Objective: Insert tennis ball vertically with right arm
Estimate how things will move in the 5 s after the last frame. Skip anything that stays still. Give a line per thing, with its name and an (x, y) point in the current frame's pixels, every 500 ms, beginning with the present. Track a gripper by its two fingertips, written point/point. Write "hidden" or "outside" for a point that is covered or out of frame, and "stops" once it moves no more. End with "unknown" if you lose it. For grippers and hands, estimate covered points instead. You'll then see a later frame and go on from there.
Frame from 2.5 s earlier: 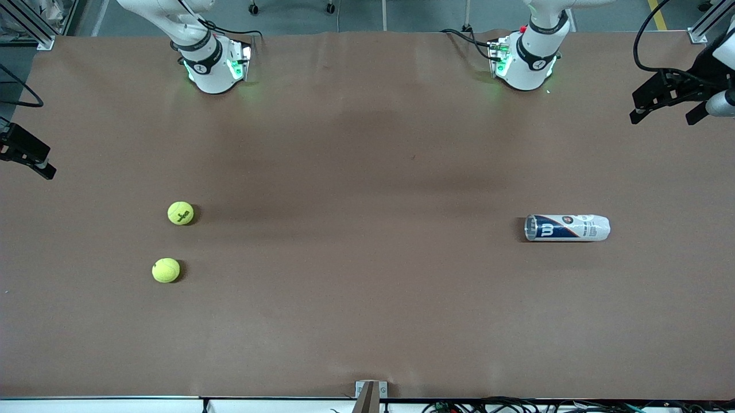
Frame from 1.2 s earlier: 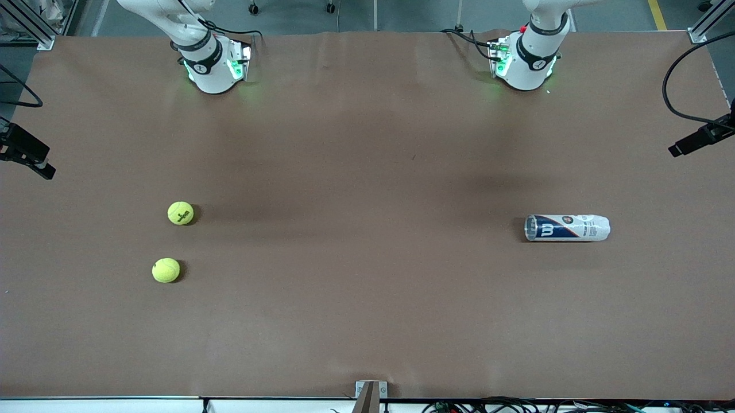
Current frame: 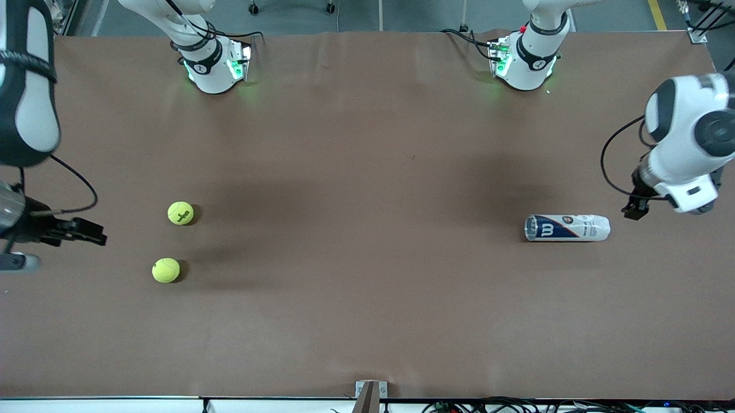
yellow tennis ball: (165, 271) (165, 271) (165, 271) (165, 271) (165, 271) (165, 271) (165, 271) (165, 271) (165, 271) (171, 257) (214, 201)
white and blue tennis ball can: (567, 227) (567, 227) (567, 227) (567, 227) (567, 228) (567, 230) (531, 230) (461, 221) (390, 211) (367, 207) (365, 205)
robot's left gripper: (627, 210)/(636, 178) (593, 230)/(595, 200) (579, 240)/(579, 210) (570, 242)/(571, 212) (570, 241)/(571, 213) (571, 240)/(571, 219) (540, 246)/(540, 224) (460, 234)/(461, 211) (396, 227)/(399, 204) (366, 224)/(370, 201) (362, 223)/(365, 200)
robot's right gripper: (61, 242)/(103, 241) (98, 252)/(135, 251) (118, 252)/(153, 250) (135, 258)/(167, 257) (145, 270)/(176, 269) (146, 272)/(176, 271) (148, 272)/(178, 272) (150, 273)/(178, 272) (153, 273)/(174, 273) (158, 261)/(180, 260) (189, 202)/(215, 206)

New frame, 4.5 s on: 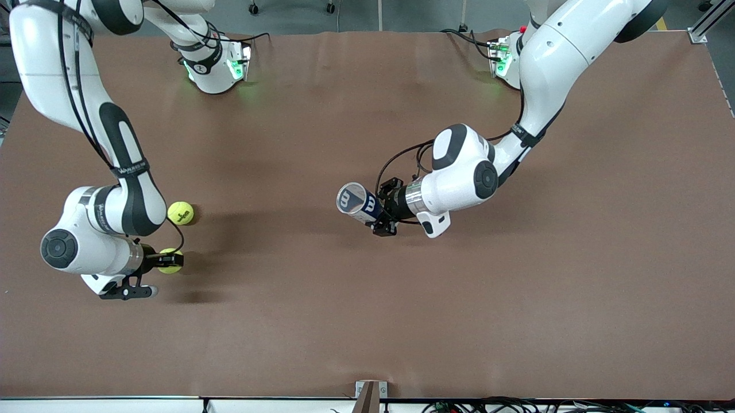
yellow tennis ball: (169, 260) (212, 204) (265, 189) (323, 187) (344, 191) (354, 196) (360, 197) (361, 203) (362, 206) stops
robot's right gripper: (158, 263)/(179, 262) (184, 206)/(210, 209) (266, 171)/(290, 181) (322, 177)/(342, 190) (333, 188)/(352, 202) (344, 193)/(363, 207) (345, 190)/(368, 206) (326, 190)/(354, 210) (218, 194)/(255, 203) (141, 206)/(175, 206) (151, 202)/(183, 199)

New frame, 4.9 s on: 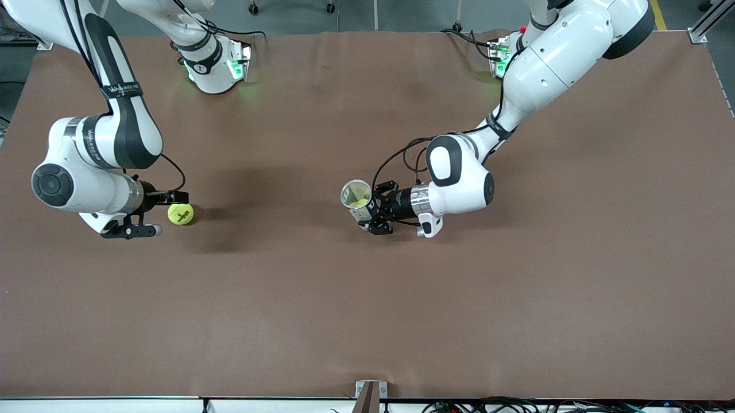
yellow tennis ball: (180, 213) (180, 213) (180, 213) (180, 213) (180, 213) (183, 209) (221, 193) (270, 174) (303, 173) (325, 184) (347, 195)
robot's right gripper: (152, 201)/(184, 200) (151, 203)/(182, 201) (155, 209)/(184, 207) (163, 212)/(191, 210) (168, 213)/(191, 212) (172, 210)/(192, 208) (185, 189)/(210, 188) (257, 165)/(281, 171) (312, 169)/(334, 180) (344, 180)/(364, 193) (342, 189)/(362, 202)

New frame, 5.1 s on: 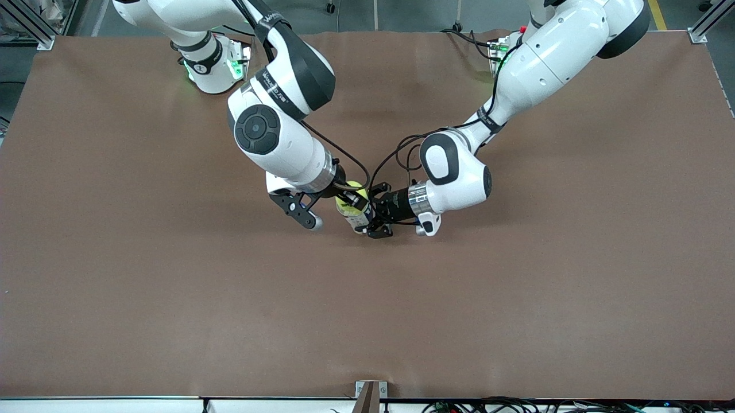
robot's left gripper: (357, 229)/(356, 206) (357, 229)/(356, 206) (356, 228)/(356, 205) (356, 228)/(357, 205) (354, 226)/(353, 204) (348, 220)/(348, 198) (349, 221)/(349, 197) (353, 225)/(352, 197) (361, 228)/(360, 200) (371, 228)/(369, 201) (377, 221)/(378, 195)
robot's right gripper: (342, 189)/(361, 203) (342, 190)/(361, 203) (334, 186)/(362, 206) (300, 187)/(330, 206) (198, 187)/(234, 198) (134, 169)/(173, 173) (94, 162)/(137, 162) (61, 168)/(107, 168) (37, 170)/(87, 170) (18, 171)/(71, 171) (11, 169)/(65, 170)

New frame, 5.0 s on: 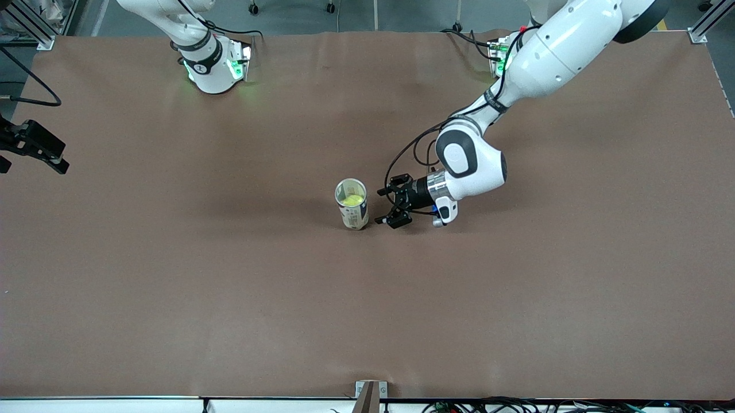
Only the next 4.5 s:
robot's left gripper: (377, 221)/(379, 195) (395, 228)/(405, 207) (451, 231)/(473, 217) (492, 239)/(521, 229) (536, 212)/(573, 210) (568, 190)/(609, 190) (581, 161)/(626, 163) (592, 140)/(641, 142) (594, 130)/(643, 132) (597, 122)/(646, 123)

